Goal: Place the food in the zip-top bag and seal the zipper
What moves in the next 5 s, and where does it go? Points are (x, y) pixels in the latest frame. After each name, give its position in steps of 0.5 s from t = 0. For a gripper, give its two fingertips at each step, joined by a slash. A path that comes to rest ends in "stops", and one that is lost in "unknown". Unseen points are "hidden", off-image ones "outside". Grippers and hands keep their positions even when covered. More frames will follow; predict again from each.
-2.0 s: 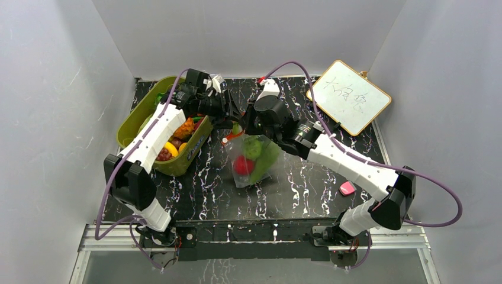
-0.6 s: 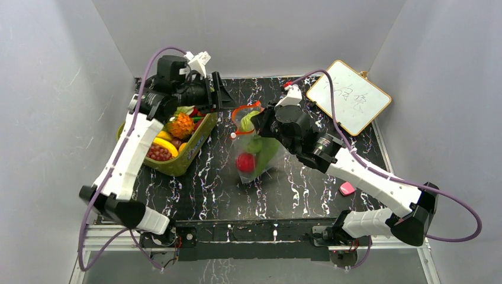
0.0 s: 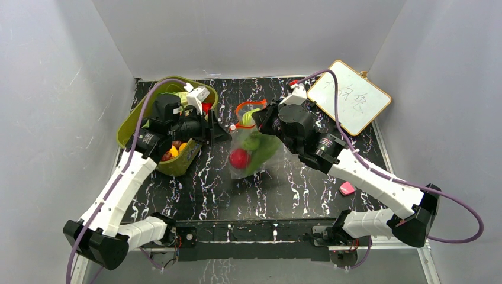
clear zip-top bag with orange zipper: (253, 142) (253, 141) (254, 141) (251, 145) (240, 156) (239, 159) (238, 166) (238, 167) (238, 167) (240, 166) (245, 164)
red round fruit: (239, 158) (238, 158) (239, 157) (236, 163) (222, 175) (219, 175) (217, 178) (215, 177) (213, 174) (214, 171) (219, 166)
small bumpy green fruit: (250, 142) (249, 141) (251, 141) (248, 146) (236, 160) (236, 163) (234, 167) (233, 169) (233, 169) (235, 168) (240, 165)
pale green cabbage: (252, 120) (252, 118) (252, 118) (252, 125) (251, 146) (253, 154) (253, 159) (253, 163) (253, 165) (255, 165) (260, 164)
robot's left gripper: (224, 135)/(232, 138) (230, 133)/(235, 136) (235, 130)/(237, 132) (237, 135)/(237, 135) (237, 139)/(237, 139) (239, 141)/(239, 141) (237, 145)/(237, 145) (236, 147)/(236, 147) (236, 147)/(236, 147) (236, 145)/(236, 145) (237, 140)/(237, 140)
robot's right gripper: (254, 113)/(254, 113) (254, 112)/(254, 112) (253, 112)/(253, 112) (252, 115)/(254, 116) (265, 133)/(276, 130) (246, 144)/(251, 132) (233, 148)/(234, 138) (235, 147)/(236, 139) (235, 147)/(235, 145) (238, 144)/(238, 143) (252, 142)/(252, 141)

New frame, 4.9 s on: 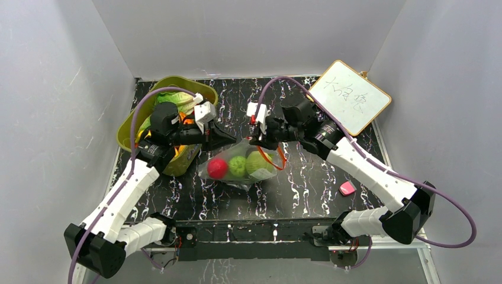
clear zip-top bag with orange zipper: (242, 165) (251, 163) (247, 164) (245, 163) (250, 163) (254, 163) (252, 163) (248, 164) (244, 162) (245, 162) (255, 160)
red round fruit: (217, 168) (225, 160) (222, 165) (219, 165) (225, 162) (229, 159) (227, 161) (223, 163) (219, 158) (220, 159) (230, 156)
small bumpy green fruit: (238, 166) (245, 163) (243, 165) (240, 165) (244, 163) (248, 163) (247, 163) (244, 164) (240, 161) (242, 162) (249, 160)
pale green cabbage: (258, 164) (264, 166) (262, 165) (260, 165) (264, 165) (267, 166) (267, 165) (265, 164) (261, 163) (263, 163) (268, 163)
robot's left gripper: (237, 141)/(237, 141) (237, 134)/(240, 147) (241, 143)/(241, 144) (242, 142)/(242, 142) (244, 138)/(244, 138) (252, 136)/(252, 147) (257, 143)/(257, 143) (258, 142)/(258, 142) (257, 140)/(257, 140) (256, 138)/(256, 139) (256, 129)/(256, 140)
robot's right gripper: (249, 141)/(249, 140) (250, 144)/(250, 143) (244, 143)/(245, 142) (245, 142)/(245, 141) (256, 141)/(257, 140) (253, 141)/(253, 140) (256, 141)/(256, 140) (260, 140)/(261, 139) (263, 144)/(263, 143) stops

